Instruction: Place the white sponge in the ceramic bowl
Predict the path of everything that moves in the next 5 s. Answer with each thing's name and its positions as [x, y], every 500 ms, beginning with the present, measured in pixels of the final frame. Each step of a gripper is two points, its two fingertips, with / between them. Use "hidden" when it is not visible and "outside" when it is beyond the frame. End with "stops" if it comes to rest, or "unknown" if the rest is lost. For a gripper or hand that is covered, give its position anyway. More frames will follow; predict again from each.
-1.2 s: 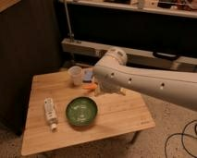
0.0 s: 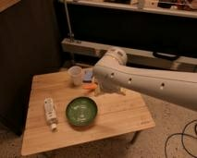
robot's right gripper: [121, 94]/[96, 96] [121, 94]/[96, 96] [119, 90]/[96, 92] [114, 79]/[93, 80] [109, 74]/[89, 74] [104, 69]/[85, 69] [101, 67]/[83, 68] [98, 68]/[81, 69] [101, 70]/[84, 68] [104, 73]/[88, 68] [98, 70]/[81, 70]

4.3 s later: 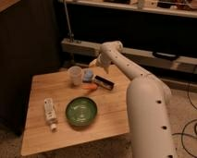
pale blue-white sponge: [88, 76] [88, 76] [88, 76] [88, 76] [88, 76] [88, 76] [88, 76] [87, 76] [88, 76] [89, 74] [89, 82]
clear plastic cup: [76, 76] [75, 76] [74, 76] [73, 76] [73, 76] stops
robot's right gripper: [105, 73]/[89, 67] [99, 71]/[83, 69] [97, 71]/[81, 71] [96, 72]/[80, 72] [96, 74]/[80, 74] [94, 75]/[78, 76] [92, 77]/[80, 77] [88, 78]/[84, 78] [89, 78]/[87, 78] [90, 74]/[88, 75] [91, 83]/[89, 84]

